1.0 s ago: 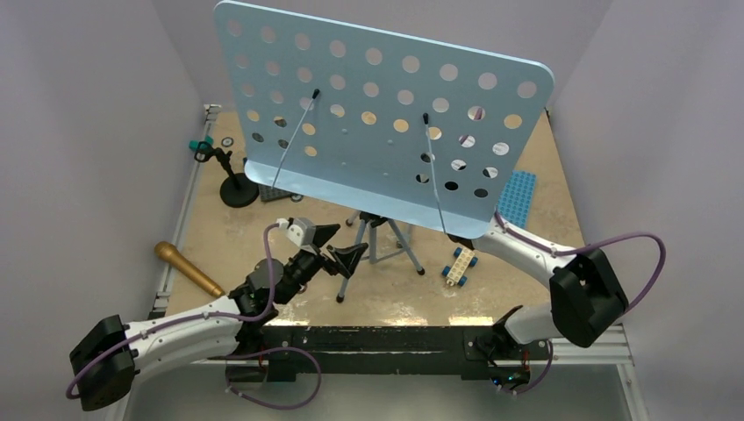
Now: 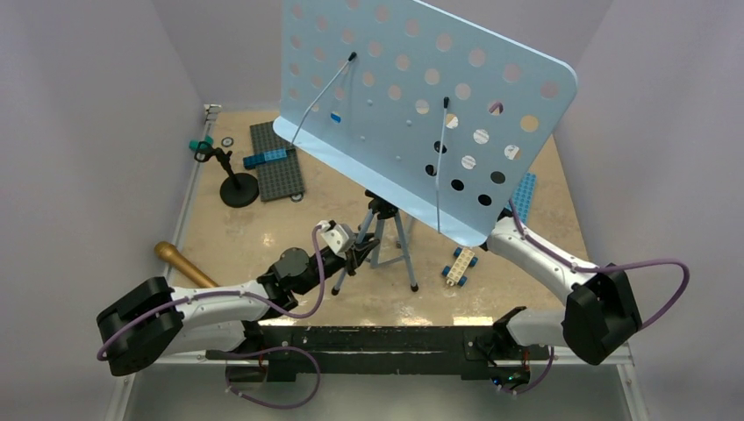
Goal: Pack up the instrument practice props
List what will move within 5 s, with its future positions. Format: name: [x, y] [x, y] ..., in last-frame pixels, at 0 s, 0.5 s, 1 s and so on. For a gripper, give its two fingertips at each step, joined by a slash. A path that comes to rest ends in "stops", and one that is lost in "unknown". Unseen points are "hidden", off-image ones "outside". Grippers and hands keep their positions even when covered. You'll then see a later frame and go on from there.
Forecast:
light blue perforated music stand: [416, 126] [421, 131] [421, 135] [423, 140] [432, 139] [440, 141] [441, 146] [440, 147] [436, 155] [422, 164] [413, 151]
robot's left gripper: [375, 234]/[378, 237] [376, 238]/[379, 242] [369, 231]/[384, 247] [353, 214]/[376, 240] [378, 222]/[394, 252] [385, 222]/[397, 251] [379, 235]/[393, 263] [379, 228]/[395, 257] [385, 226]/[399, 259] [401, 242]/[404, 255] [388, 252]/[393, 265]
robot's right gripper: [366, 192]/[366, 185] [368, 199]/[368, 192] [368, 207]/[368, 200] [370, 214]/[370, 207] [376, 216]/[375, 209] [381, 214]/[380, 207] [380, 220]/[379, 213] [382, 219]/[380, 212] [381, 229]/[379, 221] [381, 233]/[378, 225] [372, 231]/[369, 224]

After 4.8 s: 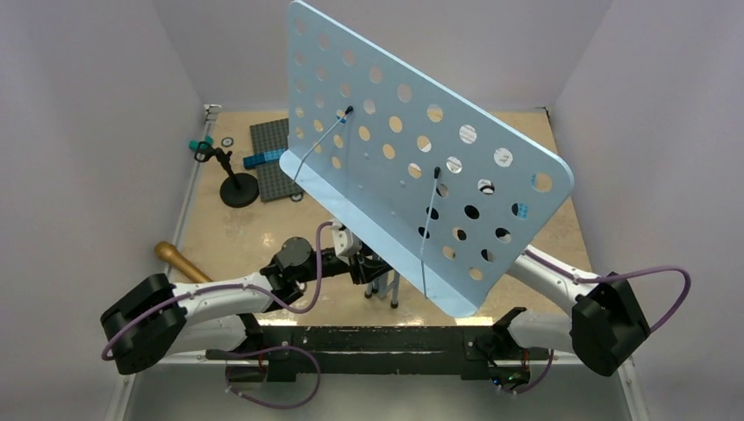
light blue perforated music stand: [413, 163] [413, 133] [387, 137] [400, 157] [411, 177] [419, 189] [427, 196] [421, 194] stops
robot's left gripper: [394, 246]/[398, 260] [380, 245]/[388, 256] [372, 252]/[383, 258] [372, 252]/[384, 256] [379, 250]/[390, 253] [377, 249]/[388, 252] [378, 252]/[388, 256] [370, 243]/[381, 246] [373, 241]/[382, 243] [372, 238]/[382, 241] [375, 231]/[394, 236]
robot's right gripper: [376, 234]/[373, 227] [365, 209]/[364, 204] [358, 197]/[359, 196] [370, 197]/[371, 197] [385, 200]/[385, 201] [387, 202]/[389, 206] [394, 206]/[400, 217] [397, 238]/[406, 249] [400, 247]/[410, 252] [408, 255]/[419, 253] [416, 252]/[429, 246]

